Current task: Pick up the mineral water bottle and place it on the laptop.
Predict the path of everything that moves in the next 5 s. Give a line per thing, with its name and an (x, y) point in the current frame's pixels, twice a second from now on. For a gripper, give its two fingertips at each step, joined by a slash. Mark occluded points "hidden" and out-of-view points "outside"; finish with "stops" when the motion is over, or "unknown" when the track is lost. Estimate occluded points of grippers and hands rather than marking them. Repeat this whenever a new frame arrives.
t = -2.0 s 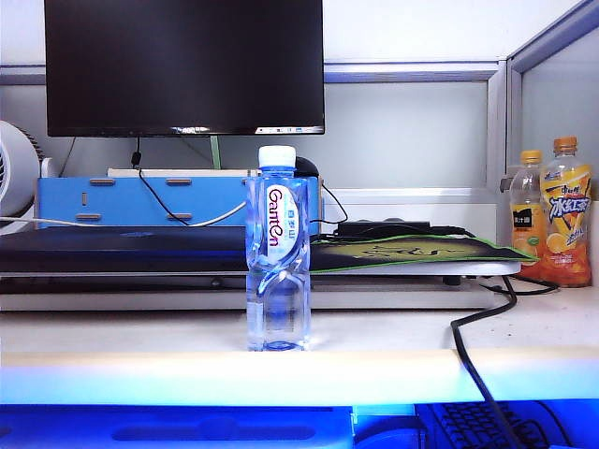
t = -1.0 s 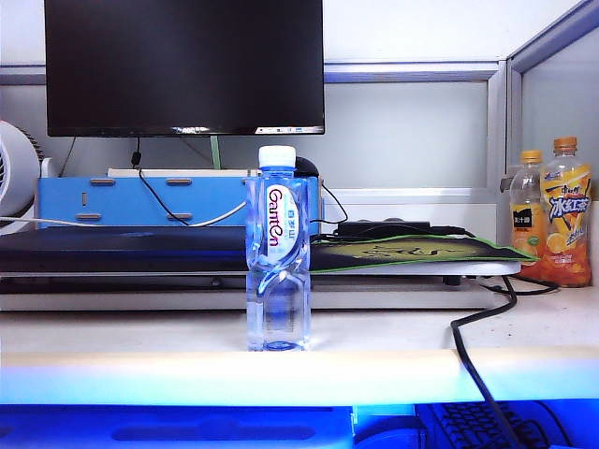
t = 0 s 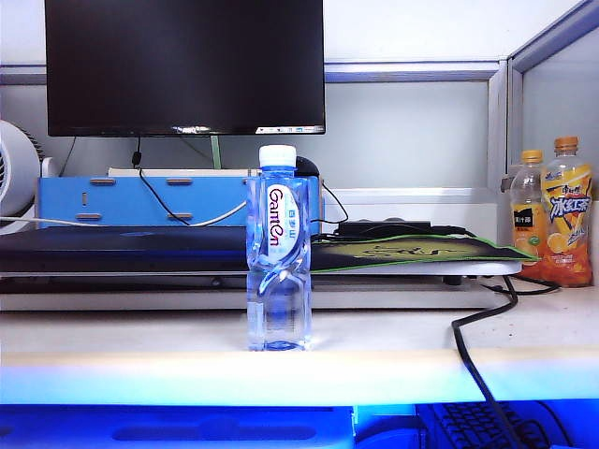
robot's right gripper: outside (543, 43)/(546, 47) (332, 60)/(333, 66) (309, 37)/(317, 57) (316, 115)/(374, 176) (286, 168)/(348, 207) (242, 171)/(307, 197) (261, 217)/(326, 227) (249, 213)/(314, 223) (234, 232)/(299, 240) (242, 249)/(306, 254)

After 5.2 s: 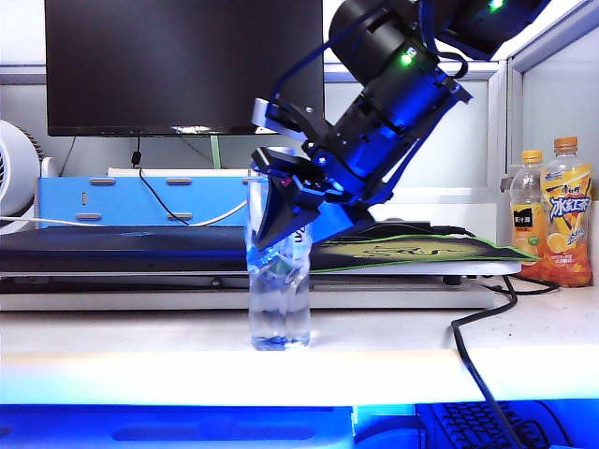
clear Ganten mineral water bottle: (279, 251) (267, 242) (239, 80) (221, 105) (209, 128) (198, 129) (195, 160) stops
robot's right gripper: (258, 251)/(293, 253) (250, 241)/(278, 244) (221, 63)/(247, 73) (198, 96)/(223, 104) (191, 132)/(216, 137) (180, 126)/(204, 132) (177, 157)/(201, 163) (159, 155)/(215, 166) (163, 138)/(215, 150) (191, 5)/(243, 27) outside

